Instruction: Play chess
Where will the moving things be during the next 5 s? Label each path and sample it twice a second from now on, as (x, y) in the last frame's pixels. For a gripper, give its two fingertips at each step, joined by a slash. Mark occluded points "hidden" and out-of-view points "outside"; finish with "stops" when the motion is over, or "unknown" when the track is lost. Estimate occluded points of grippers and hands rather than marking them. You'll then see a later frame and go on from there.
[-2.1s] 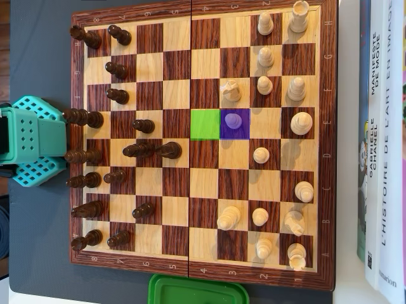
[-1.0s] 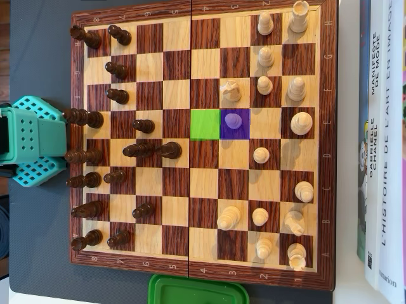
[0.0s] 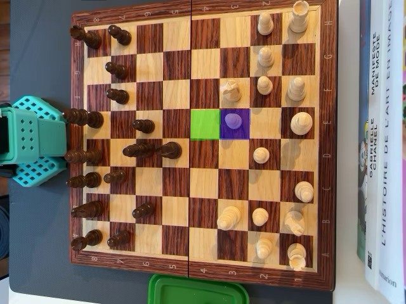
gripper: outside outside outside outside outside outside (53, 60)/(55, 89) (108, 88)/(110, 105) (165, 87)/(167, 103) (208, 102)/(209, 117) (224, 105)/(226, 120)

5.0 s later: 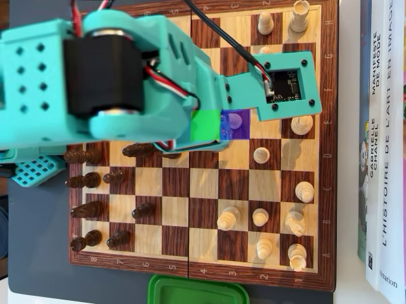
white pawn: (233, 120) hidden hidden hidden hidden hidden hidden hidden (202, 122) (204, 118) hidden
gripper: (224, 105)/(226, 120) (232, 105)/(234, 120) (231, 107)/(233, 122) (235, 106)/(237, 121) (235, 106)/(237, 121) (235, 106)/(235, 109) (227, 109)/(227, 111) (203, 111)/(203, 113) (196, 110)/(196, 112) (203, 108)/(204, 110) (204, 110)/(204, 112)

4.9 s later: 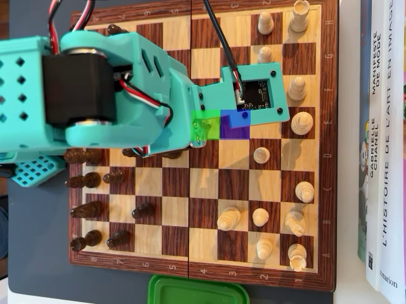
gripper: (204, 110)/(204, 112) (203, 112)/(203, 114) (200, 113)/(201, 115) (198, 113)/(200, 123) (199, 112)/(201, 126) (199, 108)/(202, 128) (213, 96)/(216, 124) (105, 51)/(104, 97) outside outside outside

